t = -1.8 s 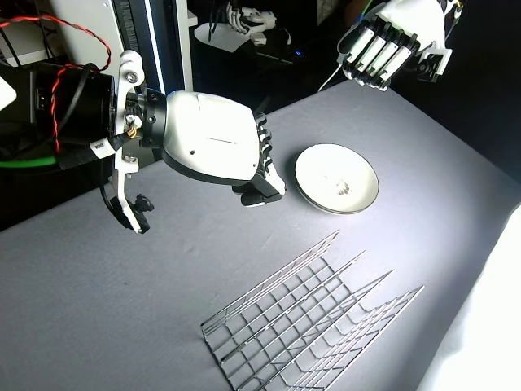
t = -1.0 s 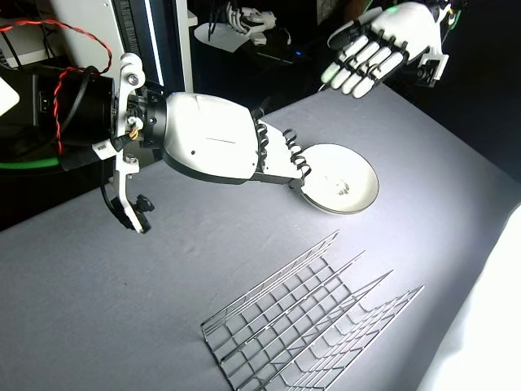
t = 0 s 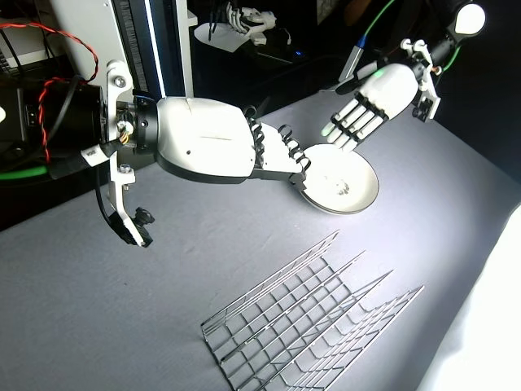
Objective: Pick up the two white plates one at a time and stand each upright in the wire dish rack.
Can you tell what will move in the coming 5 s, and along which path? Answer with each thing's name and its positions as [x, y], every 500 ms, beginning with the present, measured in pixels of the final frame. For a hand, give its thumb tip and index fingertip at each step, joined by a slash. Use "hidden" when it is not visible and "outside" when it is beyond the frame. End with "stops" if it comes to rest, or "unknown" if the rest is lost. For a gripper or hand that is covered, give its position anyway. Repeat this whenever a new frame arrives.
left robot hand: [232, 167]/[302, 165] [228, 169]/[302, 159] [225, 166]/[298, 157] [224, 165]/[296, 159] [222, 168]/[295, 160] [220, 171]/[295, 161] [212, 192]/[292, 162] [194, 204]/[290, 165] [187, 206]/[291, 166] stops
right robot hand: [337, 91]/[324, 134] [335, 105]/[322, 149] [343, 115]/[332, 161] [348, 118]/[338, 164] [346, 119]/[339, 165] [337, 123]/[328, 168] [330, 126]/[320, 170] [333, 123]/[322, 168] [341, 117]/[330, 163] [347, 115]/[336, 161] [346, 117]/[336, 163]

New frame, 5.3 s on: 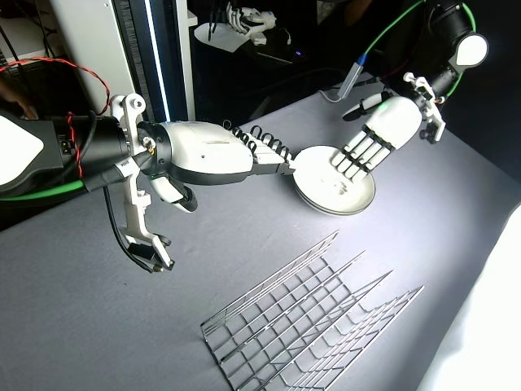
white plate: [334, 179] [322, 187] [322, 187] [322, 187] [322, 187] [322, 187] [322, 187] [319, 184] [316, 182] [327, 173] [340, 163]
left robot hand: [192, 208]/[292, 165] [194, 209]/[291, 164] [212, 208]/[309, 166] [239, 212]/[323, 172] [265, 217]/[337, 178] [272, 219]/[343, 186] [285, 218]/[339, 194] [288, 209]/[336, 187] [291, 200]/[333, 181] [305, 183]/[343, 170] [321, 165]/[357, 158]
right robot hand: [344, 117]/[334, 163] [321, 129]/[310, 174] [321, 129]/[310, 174] [321, 129]/[310, 174] [321, 129]/[310, 174] [321, 129]/[310, 174] [321, 129]/[310, 174] [328, 123]/[323, 168] [336, 116]/[335, 162] [352, 101]/[357, 152] [371, 83]/[381, 139]

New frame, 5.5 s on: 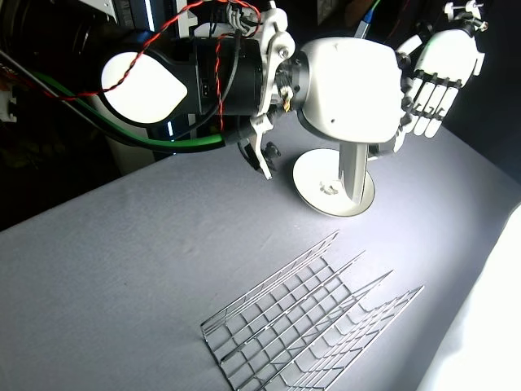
white plate: [353, 152] [353, 181] [345, 217] [329, 265] [315, 297] [287, 316] [278, 318] [278, 320] [279, 323] [279, 329] [279, 330]
wire dish rack: [306, 323] [306, 323] [306, 323] [306, 323] [306, 322] [298, 317] [292, 312] stops
left robot hand: [338, 147]/[370, 147] [335, 172]/[381, 171] [328, 202]/[382, 204] [306, 241]/[359, 248] [285, 266]/[340, 288] [261, 278]/[314, 306] [255, 280]/[305, 308] [261, 276]/[313, 310] [272, 270]/[327, 314] [277, 252]/[365, 302] [275, 226]/[386, 248]
right robot hand: [389, 65]/[405, 127] [369, 72]/[396, 114] [366, 80]/[390, 123] [359, 87]/[377, 139] [344, 99]/[356, 152] [341, 108]/[352, 161] [337, 112]/[346, 164] [334, 115]/[343, 166] [334, 116]/[342, 167] stops

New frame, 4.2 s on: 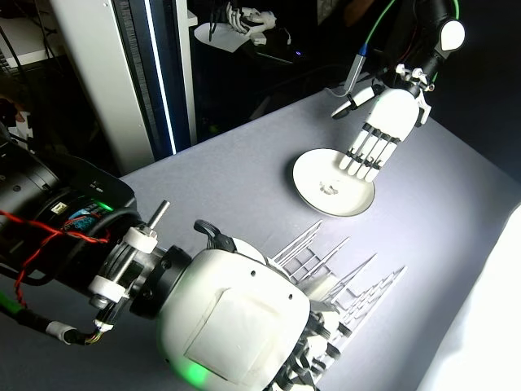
white plate: [334, 182] [334, 182] [341, 182] [348, 181] stops
left robot hand: [275, 270]/[330, 320] [278, 239]/[388, 290] [273, 217]/[384, 220] [268, 195]/[380, 150] [270, 195]/[362, 153] [277, 197]/[354, 158] [290, 201]/[363, 164] [303, 205]/[371, 171] [307, 204]/[372, 173] [309, 202]/[372, 173] [311, 200]/[371, 173]

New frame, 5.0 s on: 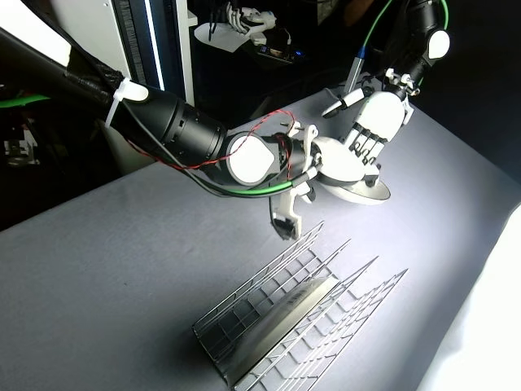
white plate: [352, 181] [352, 181] [352, 181] [351, 180] [348, 178] [343, 181] [337, 181] [334, 166] [331, 152] [338, 140] [344, 144]
left robot hand: [311, 200]/[371, 173] [312, 201]/[370, 176] [313, 202]/[369, 178] [315, 197]/[366, 177] [318, 184]/[358, 170] [316, 180]/[352, 169] [314, 176]/[348, 167] [316, 158]/[348, 153] [317, 140]/[349, 138] [322, 128]/[359, 126] [325, 126]/[371, 122]
right robot hand: [323, 115]/[337, 163] [323, 114]/[336, 163] [323, 114]/[336, 162] [322, 113]/[336, 162] [322, 113]/[337, 162] [335, 112]/[350, 164] [350, 113]/[367, 166] [359, 116]/[380, 168] [369, 119]/[393, 169] stops

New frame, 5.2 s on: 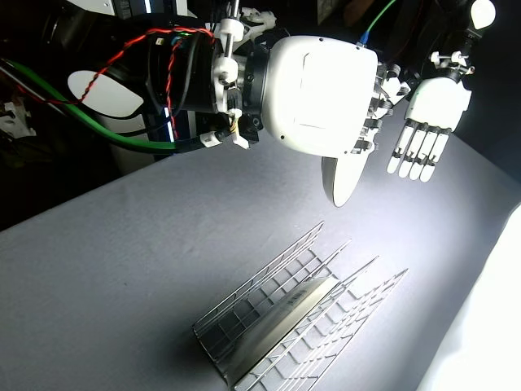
white plate: [346, 148] [325, 190] [305, 231] [294, 253] [293, 258] stops
left robot hand: [326, 129]/[376, 122] [305, 167]/[359, 164] [284, 205]/[342, 205] [273, 227]/[327, 229] [271, 233]/[322, 236] [272, 232]/[326, 234] [269, 226]/[341, 225] [265, 211]/[353, 209] [267, 180]/[353, 173] [269, 148]/[352, 136] [270, 129]/[352, 114]
right robot hand: [367, 121]/[391, 171] [366, 121]/[389, 171] [366, 121]/[387, 171] [364, 121]/[385, 171] [362, 120]/[382, 170] [360, 120]/[379, 170] [358, 120]/[377, 170] [355, 114]/[372, 163] [349, 100]/[362, 149] [342, 85]/[352, 134] [339, 77]/[346, 125]

